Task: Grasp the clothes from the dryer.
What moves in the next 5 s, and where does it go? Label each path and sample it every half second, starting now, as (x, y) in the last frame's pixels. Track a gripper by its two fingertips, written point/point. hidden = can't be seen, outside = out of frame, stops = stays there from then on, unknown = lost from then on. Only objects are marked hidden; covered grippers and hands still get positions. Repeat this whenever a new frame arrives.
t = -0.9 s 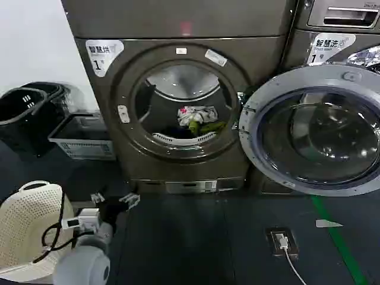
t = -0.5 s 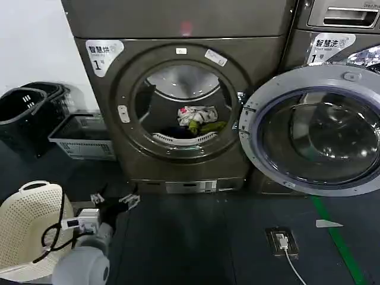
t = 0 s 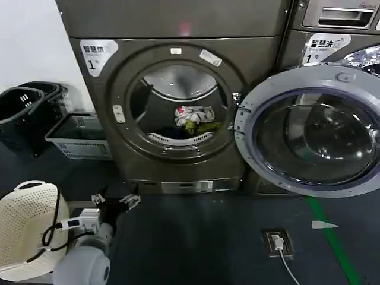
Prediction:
dark navy garment: (172, 133) (161, 134) (151, 135) (148, 137) (146, 139) (143, 145) (140, 153) (137, 163) (135, 174) (133, 186) (132, 196)
robot's left gripper: (116, 185)/(139, 186) (117, 185)/(140, 186) (118, 185)/(140, 186) (118, 182)/(141, 184) (117, 181)/(140, 183) (118, 181)/(141, 183) (117, 182)/(140, 183) (119, 179)/(141, 181) (120, 180)/(142, 182) (122, 180)/(144, 182) (120, 175)/(142, 177)

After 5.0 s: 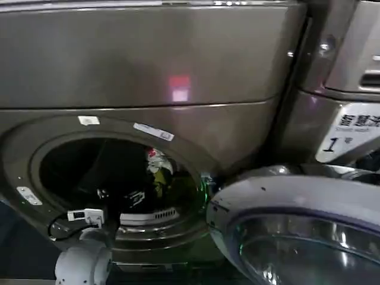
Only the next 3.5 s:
dark navy garment: (132, 196) (131, 201) (132, 201) (132, 201) (132, 201) (132, 201) (134, 194) (135, 186)
robot's left gripper: (120, 175)/(142, 177) (123, 158)/(141, 168) (142, 174)/(145, 192) (139, 185)/(136, 205) (140, 189)/(138, 202) (143, 196)/(143, 196) (153, 166)/(153, 166) (140, 134)/(140, 134)

